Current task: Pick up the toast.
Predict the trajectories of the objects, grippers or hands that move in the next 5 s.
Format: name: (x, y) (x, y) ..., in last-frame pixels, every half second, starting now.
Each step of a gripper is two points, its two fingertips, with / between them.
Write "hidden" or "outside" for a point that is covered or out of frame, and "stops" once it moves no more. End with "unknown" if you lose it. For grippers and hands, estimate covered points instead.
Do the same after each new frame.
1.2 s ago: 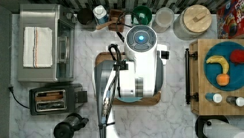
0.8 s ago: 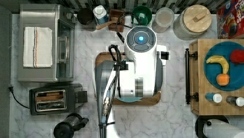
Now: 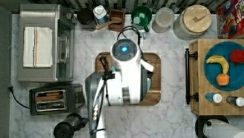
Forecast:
gripper: (130, 78)/(128, 75) (112, 81)/(110, 77) (89, 96)/(84, 80) (69, 104)/(63, 85) (60, 102)/(58, 82) (47, 101)/(47, 82) (46, 104)/(47, 86) (51, 101)/(52, 92) (50, 98)/(51, 92) (52, 99)/(52, 93) (52, 101)/(51, 94)

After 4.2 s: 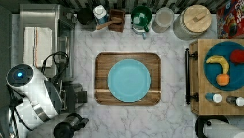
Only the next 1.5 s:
gripper: (50, 98)/(51, 92) (51, 100)/(51, 94) (57, 97)/(56, 90) (99, 78)/(98, 71)

